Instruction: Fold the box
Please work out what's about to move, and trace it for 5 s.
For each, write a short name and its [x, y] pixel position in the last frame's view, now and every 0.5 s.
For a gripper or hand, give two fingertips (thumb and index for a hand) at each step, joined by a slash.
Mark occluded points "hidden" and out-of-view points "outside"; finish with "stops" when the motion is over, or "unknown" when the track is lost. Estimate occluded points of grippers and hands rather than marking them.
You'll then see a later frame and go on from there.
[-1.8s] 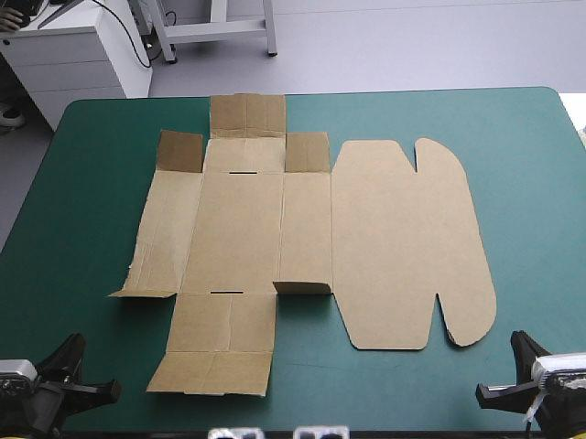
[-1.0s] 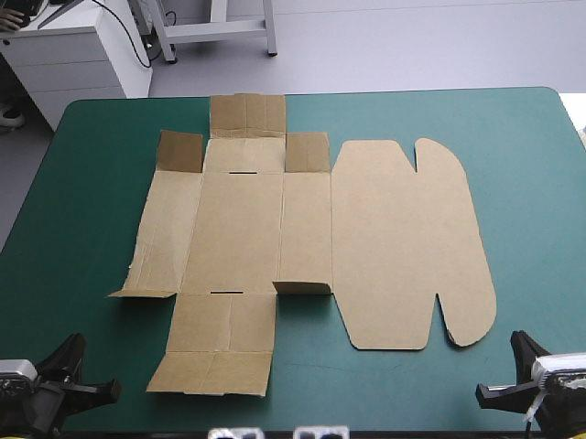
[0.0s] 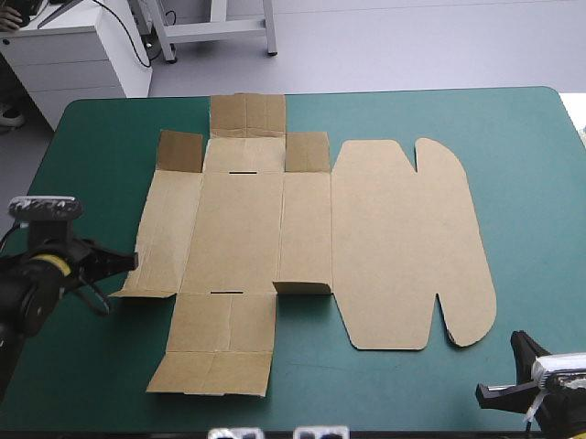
brown cardboard box: [306, 244] [306, 244] [306, 244] [306, 244] [306, 244] [308, 246] [311, 252] [320, 275] [332, 295] [324, 294] [317, 294]
left gripper: [92, 243]/[136, 261] [122, 227]/[146, 228] [141, 225]/[156, 219] [155, 231]/[166, 227] [169, 238]/[176, 234] [177, 244]/[182, 240] [186, 241]/[190, 239] [221, 211]/[227, 214] [274, 226]/[275, 232] [269, 224]/[270, 231] [264, 222]/[264, 230]

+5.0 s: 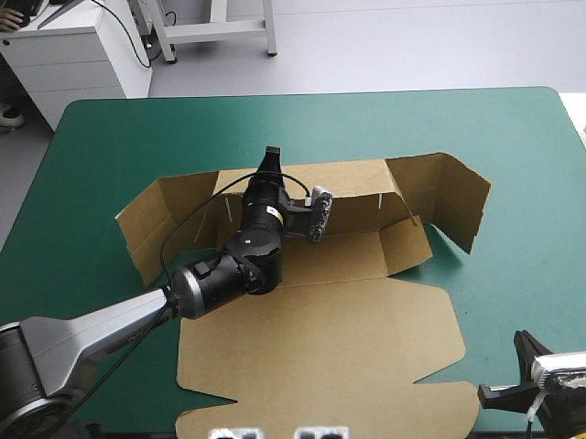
brown cardboard box: [317, 294] [319, 295] [320, 295] [320, 295] [317, 293] [312, 293] [296, 292] [287, 294] stops
right gripper: [480, 395]/[519, 333] [477, 307]/[511, 256] [467, 219]/[499, 182] [437, 145]/[475, 124] [408, 157]/[445, 143] [412, 170]/[446, 157] [419, 200]/[450, 181] [407, 231]/[437, 205] [380, 247]/[403, 220] [364, 252]/[377, 226] [360, 243]/[366, 220]

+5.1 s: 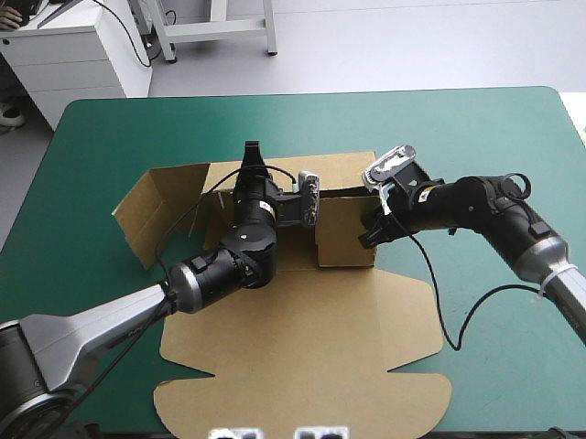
brown cardboard box: [285, 292] [294, 287] [298, 285] [299, 285] [299, 285] [289, 287] [300, 281] [328, 292] [355, 291] [370, 288] [364, 283]
left gripper: [255, 216]/[255, 223] [253, 214]/[253, 221] [253, 214]/[253, 221] [252, 211]/[253, 223] [259, 195]/[264, 249] [256, 167]/[265, 241] [250, 161]/[278, 235] [238, 168]/[259, 247] [196, 139]/[220, 193] [167, 133]/[192, 175] [165, 178]/[184, 232]
right gripper: [360, 241]/[364, 219] [354, 223]/[360, 198] [346, 217]/[355, 196] [349, 212]/[363, 197] [349, 210]/[363, 198] [345, 210]/[361, 198] [353, 195]/[371, 185] [360, 199]/[380, 188] [384, 181]/[404, 173] [396, 167]/[416, 162] [384, 165]/[404, 161]

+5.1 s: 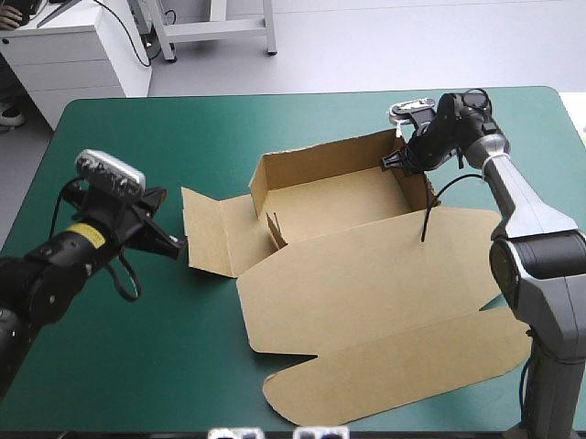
brown cardboard box: [362, 282] [363, 299] [363, 301] [363, 301] [363, 301] [363, 301] [363, 301] [364, 284] [387, 206] [392, 196] [396, 187]
left gripper: [164, 190]/[181, 249] [151, 258]/[170, 328] [149, 271]/[168, 341] [149, 271]/[168, 341] [150, 273]/[168, 343] [151, 275]/[168, 345] [151, 275]/[168, 345] [151, 275]/[168, 345] [139, 272]/[160, 339] [136, 236]/[162, 284] [135, 200]/[163, 229]
right gripper: [381, 164]/[401, 160] [386, 186]/[408, 183] [392, 197]/[414, 196] [401, 162]/[428, 154] [407, 157]/[435, 145] [398, 181]/[421, 182] [386, 196]/[409, 205] [389, 175]/[416, 175] [432, 121]/[459, 121] [447, 115]/[475, 116] [461, 111]/[489, 111]
human hand: [20, 12]/[21, 19] [18, 11]/[19, 19] [7, 5]/[9, 12] outside outside outside outside outside outside outside outside

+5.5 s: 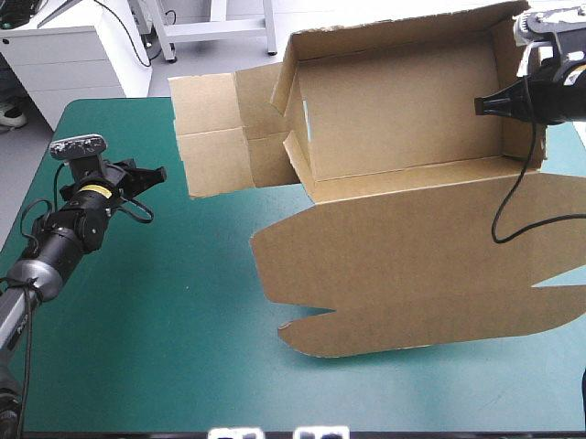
brown cardboard box: [401, 178] [399, 181] [395, 181] [387, 178] [385, 181] [384, 186] [390, 197] [395, 203] [390, 203] [377, 204] [389, 207]
left gripper: [133, 163]/[165, 173] [175, 178]/[203, 196] [182, 156]/[208, 176] [204, 148]/[226, 166] [217, 155]/[234, 170] [222, 162]/[237, 178] [214, 179]/[222, 200] [202, 193]/[208, 215] [205, 171]/[211, 172] [226, 174]/[230, 174] [248, 170]/[252, 169]
right gripper: [475, 106]/[504, 107] [473, 108]/[501, 109] [471, 109]/[499, 110] [470, 108]/[498, 109] [467, 112]/[495, 112] [461, 117]/[489, 117] [459, 118]/[487, 118] [457, 121]/[485, 120] [459, 121]/[488, 120] [452, 119]/[481, 118] [451, 120]/[480, 119]

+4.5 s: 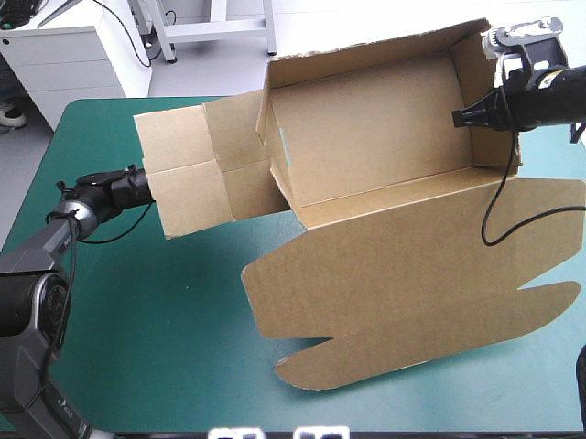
brown cardboard box: [376, 204] [389, 207] [401, 210] [409, 211] [411, 211] [400, 218] [395, 224] [391, 234] [373, 244] [329, 269] [326, 282]
left gripper: [225, 174]/[230, 174] [247, 170]/[252, 170] [269, 167]/[274, 165] [283, 161]/[287, 159] [283, 151]/[285, 147] [281, 151]/[283, 147] [276, 157]/[283, 154] [260, 162]/[275, 157] [249, 174]/[267, 169] [231, 182]/[248, 179] [233, 193]/[257, 188]
right gripper: [452, 119]/[481, 118] [451, 120]/[480, 119] [450, 120]/[479, 119] [450, 121]/[479, 120] [452, 121]/[480, 120] [431, 128]/[459, 125] [418, 133]/[447, 129] [410, 134]/[439, 130] [383, 141]/[412, 136] [343, 163]/[371, 159] [336, 180]/[363, 176]

